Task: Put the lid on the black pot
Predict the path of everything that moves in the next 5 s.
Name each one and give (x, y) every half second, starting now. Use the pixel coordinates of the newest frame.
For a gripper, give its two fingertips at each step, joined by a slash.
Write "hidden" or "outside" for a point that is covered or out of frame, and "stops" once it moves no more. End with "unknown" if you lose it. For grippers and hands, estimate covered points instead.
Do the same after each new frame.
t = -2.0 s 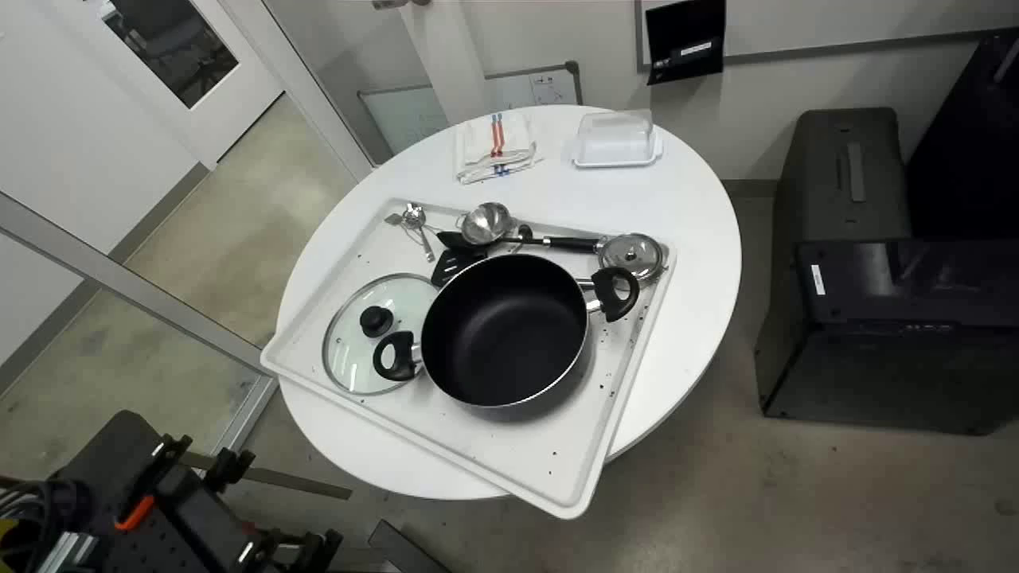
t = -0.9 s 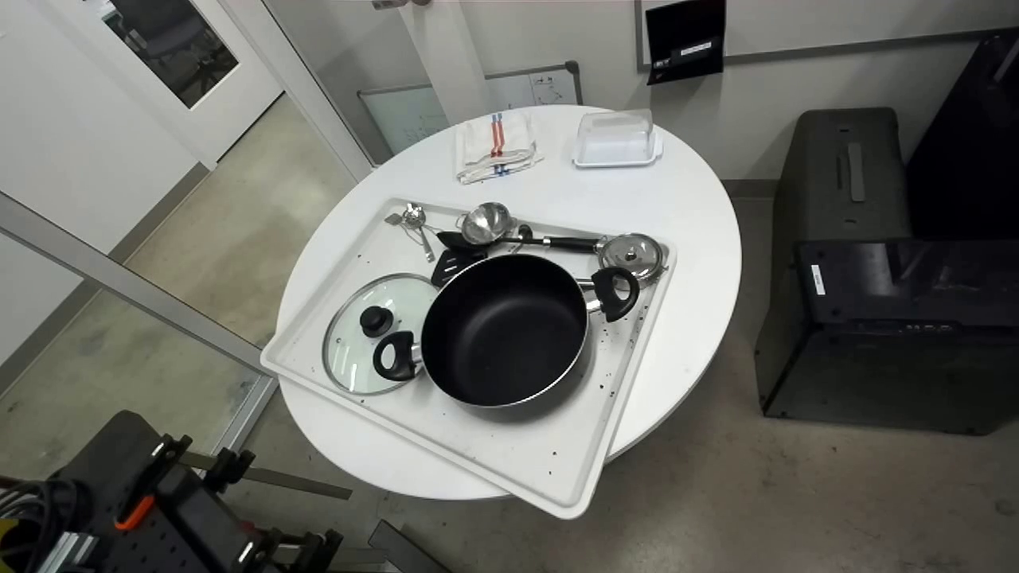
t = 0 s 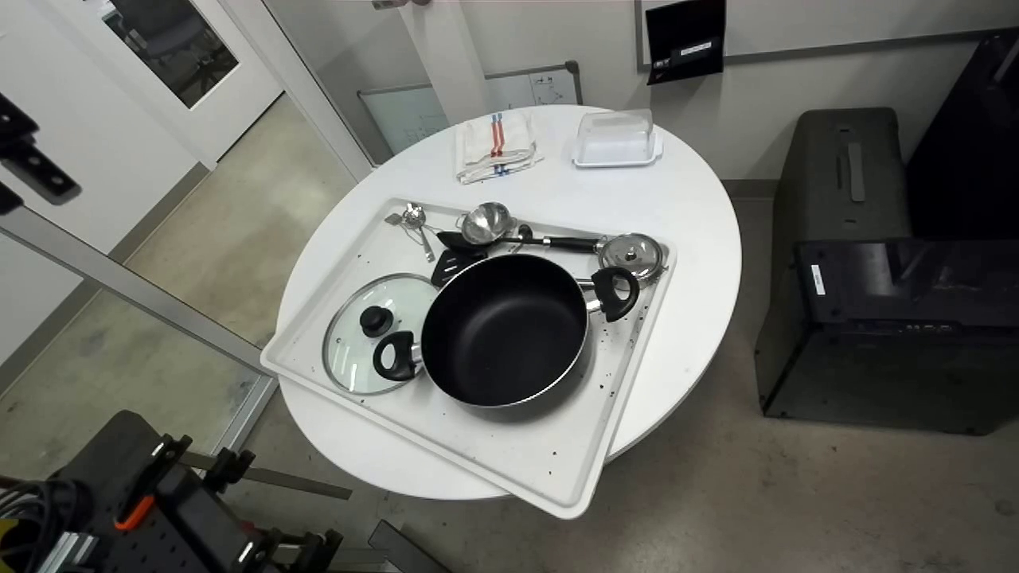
glass lid with black knob: (385, 333) (385, 333) (385, 333) (385, 333) (385, 333) (385, 333) (385, 333) (386, 332) (386, 330) (381, 325) (369, 316)
gripper: (72, 195)/(20, 207) (198, 244)/(139, 261) (291, 280)/(232, 297) (356, 308)/(302, 328) (379, 324)/(329, 344) (391, 327)/(344, 347) (393, 316)/(350, 337) (389, 314)/(363, 328) (388, 313)/(366, 324) (386, 305)/(364, 317) (375, 295)/(352, 307)

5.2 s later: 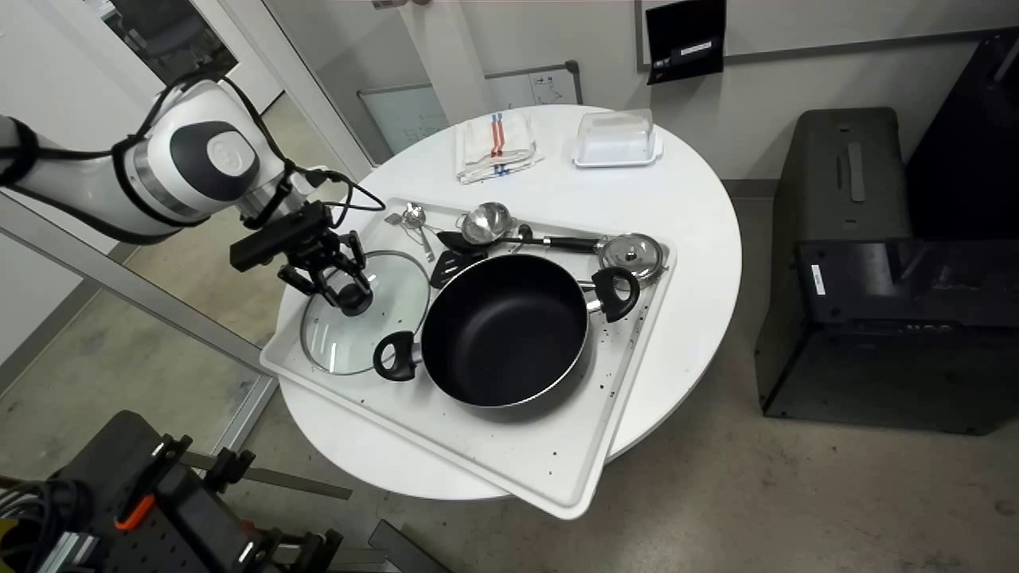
glass lid with black knob: (365, 312) (350, 297) (345, 275) (345, 254) (384, 245) (423, 259) (458, 277) (481, 289) (494, 301) (500, 313) (498, 319)
gripper: (368, 292)/(345, 305) (354, 278)/(329, 290) (338, 254)/(312, 267) (347, 231)/(321, 243) (387, 221)/(359, 230) (428, 235)/(399, 238) (463, 259)/(435, 256) (488, 273)/(461, 267) (501, 288)/(474, 280) (507, 301)/(481, 291) (507, 307)/(481, 297)

